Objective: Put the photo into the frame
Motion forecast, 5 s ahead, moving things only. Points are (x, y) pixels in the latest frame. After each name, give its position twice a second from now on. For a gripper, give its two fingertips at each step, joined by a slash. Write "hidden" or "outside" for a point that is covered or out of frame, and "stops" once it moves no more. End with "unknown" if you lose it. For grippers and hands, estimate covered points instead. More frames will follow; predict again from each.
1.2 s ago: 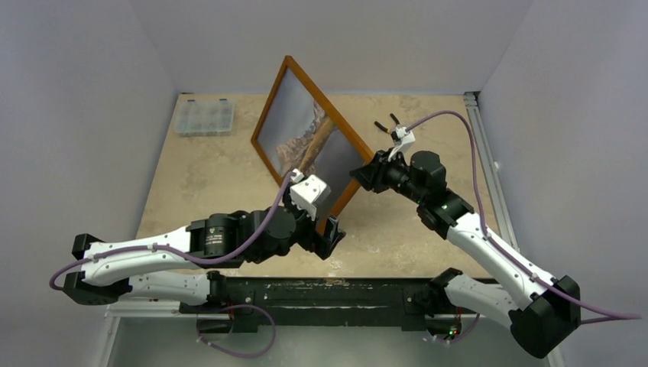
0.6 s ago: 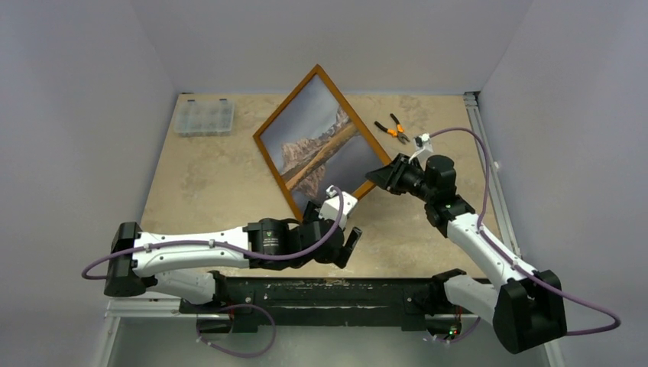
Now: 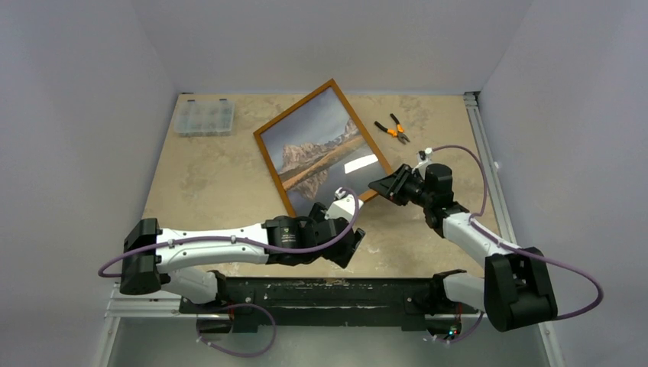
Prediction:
wooden frame with mountain photo: (320, 155) (320, 161) (321, 168) (321, 174) (321, 174) (321, 174) (321, 174) (322, 174) (328, 178) (331, 181) (331, 182)
robot's left gripper: (326, 232)/(350, 249) (321, 230)/(346, 243) (299, 233)/(324, 236) (280, 228)/(303, 225) (268, 229)/(289, 220) (272, 232)/(290, 220) (278, 225)/(295, 213) (283, 222)/(299, 210) (286, 222)/(302, 211) (282, 222)/(300, 212) (276, 224)/(297, 213)
robot's right gripper: (372, 187)/(374, 189) (371, 199)/(377, 205) (368, 205)/(381, 213) (373, 207)/(387, 216) (382, 204)/(399, 215) (381, 195)/(397, 206) (376, 189)/(389, 198) (376, 196)/(388, 203) (379, 209)/(392, 216) (376, 217)/(389, 224) (374, 211)/(390, 220)

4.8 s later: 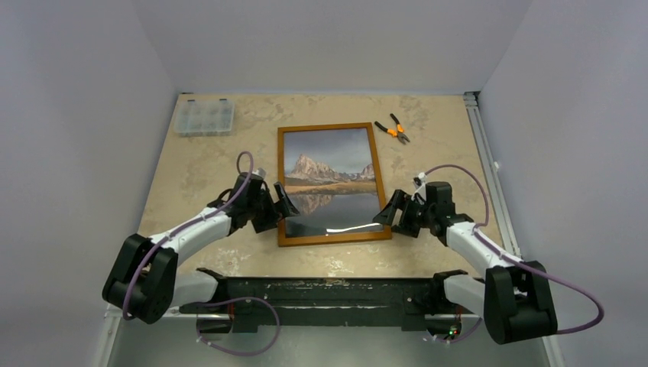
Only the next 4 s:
wooden frame with mountain photo: (331, 182) (331, 182) (333, 181) (342, 184) (344, 185) stops
robot's left gripper: (277, 224)/(298, 214) (279, 215)/(299, 204) (282, 210)/(303, 200) (290, 211)/(311, 202) (292, 213)/(313, 204) (294, 218)/(316, 209) (284, 208)/(306, 200) (251, 190)/(276, 185) (214, 192)/(244, 187)
robot's right gripper: (374, 220)/(389, 228) (370, 200)/(386, 208) (370, 198)/(385, 206) (376, 207)/(392, 214) (377, 208)/(394, 214) (380, 211)/(400, 219) (380, 199)/(401, 205) (382, 190)/(404, 197) (413, 177)/(439, 185)

